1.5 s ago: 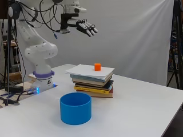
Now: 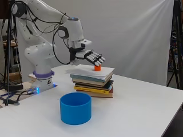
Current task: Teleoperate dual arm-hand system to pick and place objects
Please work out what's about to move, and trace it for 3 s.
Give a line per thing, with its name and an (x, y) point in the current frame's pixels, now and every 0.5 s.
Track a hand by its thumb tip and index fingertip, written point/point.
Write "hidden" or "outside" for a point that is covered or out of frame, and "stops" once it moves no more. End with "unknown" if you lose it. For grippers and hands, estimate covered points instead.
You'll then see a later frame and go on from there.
small orange cube: (98, 67) (97, 66) (99, 58) (95, 59) (82, 83) (78, 100) (76, 109)
five-fingered robot hand: (98, 58)/(105, 60) (97, 61)/(103, 62) (100, 56)/(105, 57) (97, 57)/(103, 59) (83, 80)/(88, 85) (86, 83)/(89, 90) (95, 71)/(96, 80)

